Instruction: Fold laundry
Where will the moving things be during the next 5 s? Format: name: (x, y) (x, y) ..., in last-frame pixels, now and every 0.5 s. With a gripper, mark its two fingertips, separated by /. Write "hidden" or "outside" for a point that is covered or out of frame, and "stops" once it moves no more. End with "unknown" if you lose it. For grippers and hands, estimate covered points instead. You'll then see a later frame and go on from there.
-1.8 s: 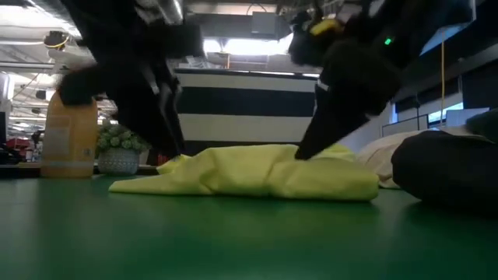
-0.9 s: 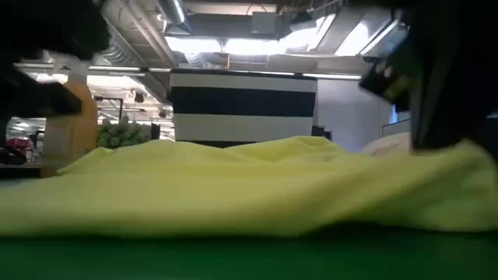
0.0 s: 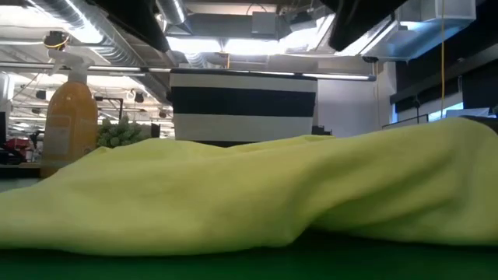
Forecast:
yellow shirt: (261, 191) (261, 191) (261, 191) (261, 191) (261, 191) (261, 191) (261, 191) (261, 190) (258, 186) (248, 176) (243, 179)
robot's left gripper: (167, 49)/(162, 42) (185, 67)/(181, 61) (219, 110)/(218, 105) (215, 158)/(212, 155) (217, 161)/(216, 158) (227, 155)/(227, 154) (227, 171)/(226, 168) (231, 171)/(230, 167) (230, 175)/(230, 175) (235, 122)/(235, 122) (229, 123)/(230, 122)
robot's right gripper: (349, 33)/(333, 49) (333, 78)/(327, 80) (312, 134)/(311, 136) (302, 156)/(300, 154) (297, 169)/(298, 166) (294, 155)/(296, 153) (293, 152)/(294, 151) (293, 153)/(295, 152) (294, 149)/(295, 148) (300, 110)/(300, 111) (299, 146)/(297, 147)

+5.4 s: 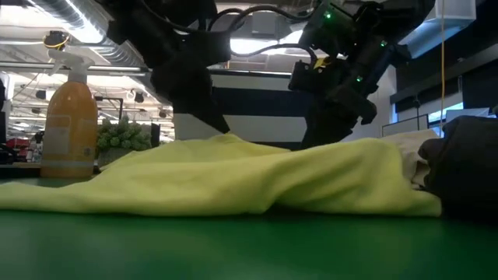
yellow shirt: (243, 179) (243, 179) (243, 179) (238, 178) (226, 177) (223, 177) (224, 179) (233, 191) (241, 202) stops
dark garment: (465, 168) (465, 168) (465, 168) (465, 168) (465, 168) (465, 168) (466, 168) (471, 170) (476, 171) stops
robot's left gripper: (229, 128)/(228, 128) (224, 144)/(225, 148) (221, 158)/(221, 159) (223, 133)/(223, 133) (213, 137)/(213, 138) (200, 124)/(202, 129) (190, 137)/(187, 139) (101, 204)/(77, 202) (145, 41)/(132, 28) (130, 151)/(122, 153) (115, 154)/(111, 161)
robot's right gripper: (299, 160)/(297, 159) (296, 158)/(295, 157) (296, 158)/(295, 157) (298, 159)/(296, 158) (298, 159)/(297, 159) (289, 145)/(286, 147) (301, 132)/(293, 138) (399, 206)/(397, 207) (362, 81)/(358, 84) (281, 133)/(279, 134) (308, 225)/(306, 225)

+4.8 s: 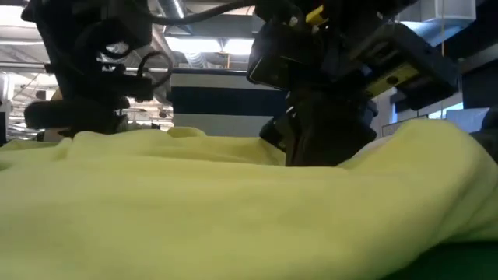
robot's left gripper: (118, 166)/(112, 171) (112, 127)/(111, 135) (75, 131)/(62, 135) (4, 156)/outside outside (36, 178)/(6, 188) (57, 173)/(53, 174) (115, 76)/(114, 76) (174, 93)/(172, 94) (202, 125)/(192, 129) (185, 72)/(175, 73)
robot's right gripper: (297, 208)/(295, 208) (311, 227)/(309, 227) (313, 230)/(311, 230) (313, 230)/(311, 231) (310, 228)/(308, 229) (305, 225)/(303, 226) (304, 225)/(302, 226) (293, 224)/(291, 224) (270, 187)/(270, 187) (272, 183)/(271, 184) (279, 126)/(279, 127)

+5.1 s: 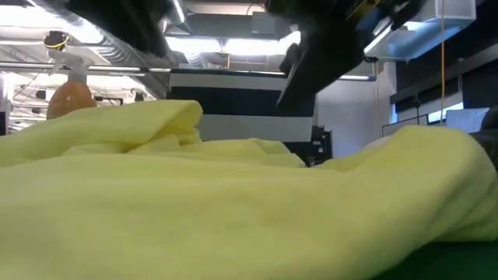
yellow shirt: (233, 200) (233, 200) (233, 200) (230, 201) (229, 190) (232, 159) (235, 128) (226, 108) (199, 106) (169, 120) (153, 145)
robot's left gripper: (173, 58)/(160, 54) outside outside outside outside outside outside outside outside outside (24, 137)/(24, 137)
robot's right gripper: (284, 110)/(283, 110) (419, 44)/(373, 61) outside/(387, 120) outside/(394, 145) outside/(400, 227) (447, 204)/(441, 202) outside (342, 19)/(342, 19) (315, 32)/(315, 32) (280, 67)/(280, 67) (263, 152)/(263, 152)

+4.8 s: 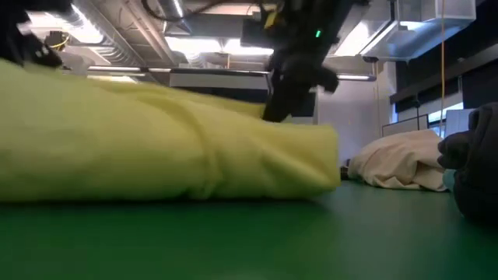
yellow shirt: (148, 142) (160, 151) (162, 153) (162, 154) (164, 162) (157, 164) (152, 163) (152, 163) (151, 162) (145, 162) (200, 137)
robot's left gripper: (20, 92)/(20, 92) (34, 156)/(31, 154) (40, 122)/(27, 115) (145, 83)/(143, 76) (150, 188)/(151, 188) (140, 107)/(137, 97) (122, 63)/(119, 52) (158, 119)/(160, 116) (150, 178)/(153, 179) (157, 189)/(159, 188) (150, 127)/(153, 124)
robot's right gripper: (265, 129)/(265, 129) (270, 163)/(270, 162) (279, 142)/(277, 137) (218, 110)/(220, 111) (256, 178)/(256, 178) (255, 118)/(255, 119) (256, 20)/(251, 30) (207, 105)/(207, 94) (204, 197)/(205, 142) (205, 202)/(207, 166) (233, 138)/(232, 134)

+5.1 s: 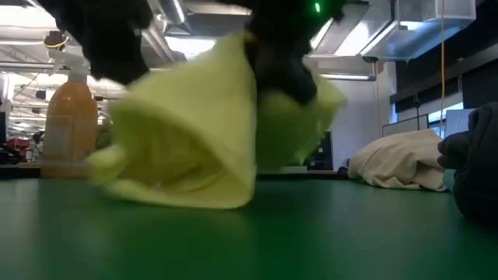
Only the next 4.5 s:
yellow shirt: (214, 131) (238, 67) (253, 33) (249, 48) hidden (251, 92) hidden (271, 86) (267, 82) (266, 81)
robot's left gripper: (154, 101)/(157, 98) (157, 62)/(161, 59) (159, 66)/(162, 62) (164, 87)/(168, 86) (164, 100)/(168, 99) (165, 100)/(168, 99) (165, 99)/(168, 99) (165, 99)/(169, 98) (169, 97)/(172, 96) (202, 40)/(206, 41)
robot's right gripper: (232, 100)/(232, 97) (249, 11)/(250, 10) (264, 4)/(266, 4) (256, 27)/(258, 27) (249, 100)/(250, 99) (244, 86)/(245, 85) (250, 112)/(251, 110) (257, 85)/(260, 78) (255, 67)/(259, 63) (257, 65)/(257, 65)

